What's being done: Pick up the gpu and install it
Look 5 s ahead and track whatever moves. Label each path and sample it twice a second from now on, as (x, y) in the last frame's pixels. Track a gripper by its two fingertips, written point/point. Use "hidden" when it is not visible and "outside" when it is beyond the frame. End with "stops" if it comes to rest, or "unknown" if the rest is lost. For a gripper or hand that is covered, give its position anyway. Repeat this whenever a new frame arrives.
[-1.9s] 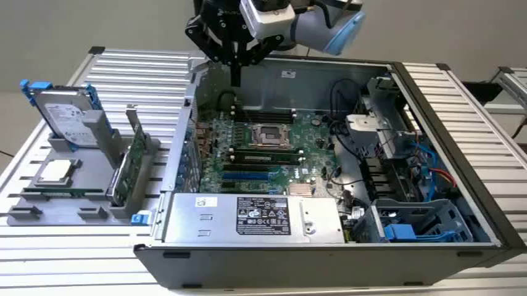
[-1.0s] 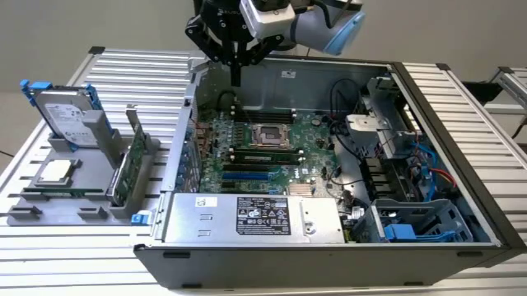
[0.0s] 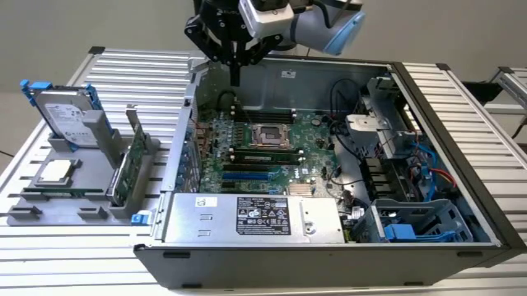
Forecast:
gripper: (236, 85)/(236, 85) (234, 85)/(234, 85) (232, 85)/(232, 85) (229, 85)/(229, 85) (227, 85)/(227, 85) (223, 85)/(223, 85) (219, 84)/(219, 84) (215, 84)/(215, 84) (212, 84)/(212, 84) (208, 84)/(208, 84) (204, 84)/(204, 84)

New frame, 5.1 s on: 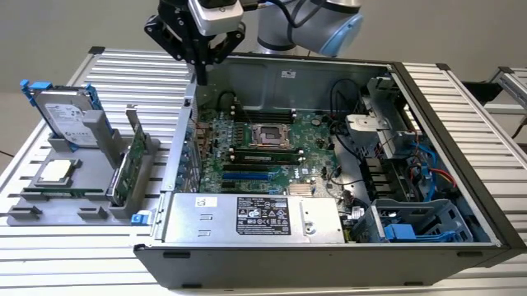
gripper: (204, 84)/(204, 84) (200, 84)/(200, 84) (196, 84)/(196, 84) (192, 84)/(192, 84) (189, 84)/(189, 84) (185, 83)/(185, 83) (182, 83)/(182, 83) (178, 83)/(178, 83) (172, 83)/(172, 83) (166, 83)/(166, 83) (160, 83)/(160, 83)

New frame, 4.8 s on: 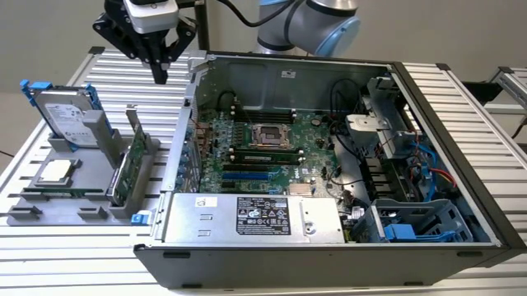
gripper: (162, 83)/(162, 83) (156, 83)/(156, 83) (150, 82)/(150, 82) (145, 82)/(145, 82) (139, 82)/(139, 82) (134, 82)/(134, 82) (129, 82)/(129, 82) (124, 82)/(124, 82) (118, 82)/(118, 82) (113, 81)/(113, 81) (108, 81)/(108, 81)

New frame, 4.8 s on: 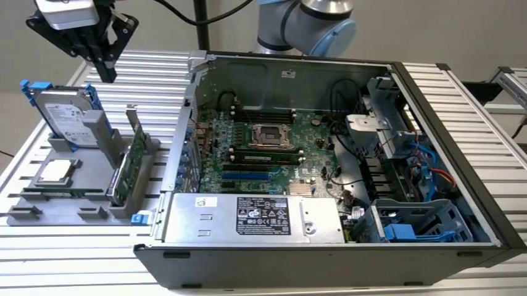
gripper: (110, 81)/(110, 81) (105, 81)/(105, 81) (100, 81)/(100, 81) (96, 81)/(96, 81) (96, 81)/(96, 81) (96, 81)/(96, 81) (95, 81)/(95, 81) (94, 83)/(94, 83) (93, 86)/(93, 86) (91, 89)/(91, 89) (89, 93)/(89, 93)

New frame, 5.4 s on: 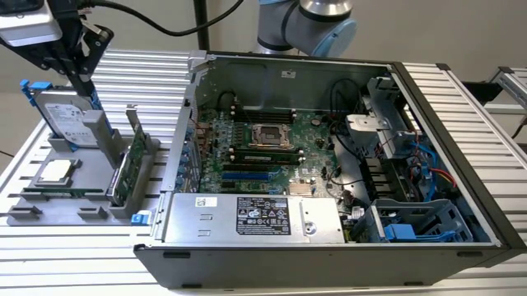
gripper: (88, 95)/(88, 95) (86, 98)/(86, 98) (84, 100)/(84, 100) (83, 103)/(83, 103) (82, 105)/(82, 105) (81, 107)/(81, 107) (80, 109)/(80, 109) (79, 110)/(79, 110) (78, 112)/(78, 112) (76, 115)/(76, 115) (75, 118)/(75, 118)

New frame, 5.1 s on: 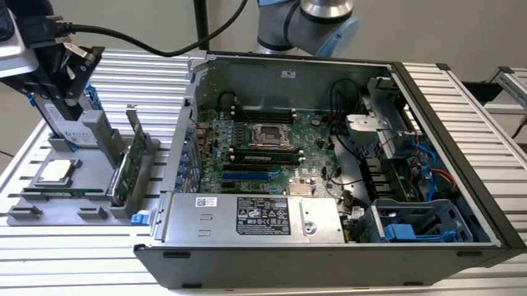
gripper: (75, 118)/(75, 118) (74, 121)/(74, 121) (73, 124)/(73, 124) (72, 126)/(72, 126) (72, 127)/(72, 127) (72, 127)/(72, 127) (72, 128)/(72, 128) stops

